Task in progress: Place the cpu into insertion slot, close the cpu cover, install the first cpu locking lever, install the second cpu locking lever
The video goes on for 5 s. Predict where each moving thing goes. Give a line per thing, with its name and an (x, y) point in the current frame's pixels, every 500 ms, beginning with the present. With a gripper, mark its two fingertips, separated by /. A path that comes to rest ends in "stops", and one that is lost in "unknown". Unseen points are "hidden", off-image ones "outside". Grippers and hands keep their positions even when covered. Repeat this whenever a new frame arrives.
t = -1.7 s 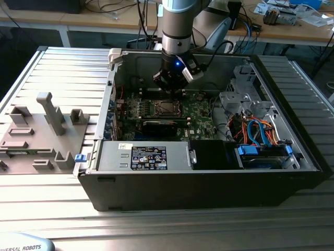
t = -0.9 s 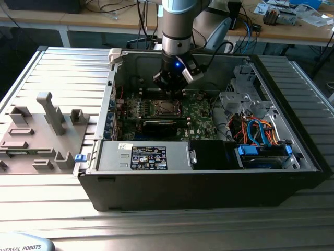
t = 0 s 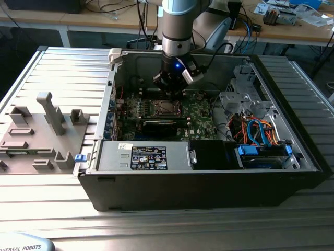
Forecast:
gripper: (172, 99)/(171, 99) (172, 99)/(171, 99) (172, 98)/(172, 98) (172, 98)/(172, 98) (173, 106)/(173, 106) (174, 103)/(173, 103) (175, 96)/(174, 96) (175, 96)/(174, 96) (175, 96)/(174, 96) (175, 96)/(174, 96) (174, 91)/(174, 91)

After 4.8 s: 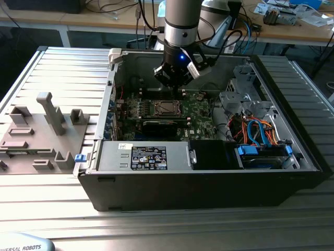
gripper: (174, 93)/(174, 93) (174, 91)/(174, 91) (174, 91)/(174, 91) (174, 91)/(174, 91) (175, 92)/(174, 92) (175, 93)/(175, 93) (175, 94)/(175, 94) (175, 95)/(175, 95) (175, 95)/(175, 95) (175, 98)/(175, 98) (173, 103)/(173, 103)

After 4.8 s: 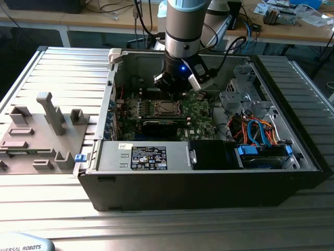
second metal cpu locking lever: (174, 108) (172, 109) (171, 110) (170, 110) (169, 111) (168, 112) stops
gripper: (174, 101)/(174, 101) (171, 104)/(171, 104) (167, 107)/(167, 107) (164, 108)/(164, 108) (161, 110)/(161, 111) (160, 113)/(160, 113) (160, 115)/(160, 115) (159, 116)/(158, 116) (157, 117)/(157, 117) (154, 117)/(154, 117) (154, 115)/(153, 115)

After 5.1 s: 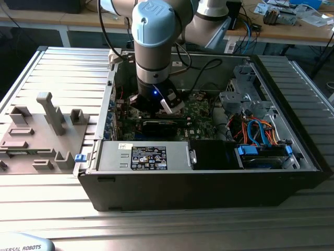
gripper: (153, 115)/(153, 115) (153, 114)/(153, 114) (153, 114)/(153, 114) (153, 113)/(153, 113) (157, 112)/(156, 112) (162, 112)/(162, 112) (167, 110)/(167, 110) (168, 109)/(168, 109) (170, 109)/(170, 109) (171, 108)/(171, 108) (172, 106)/(172, 106)

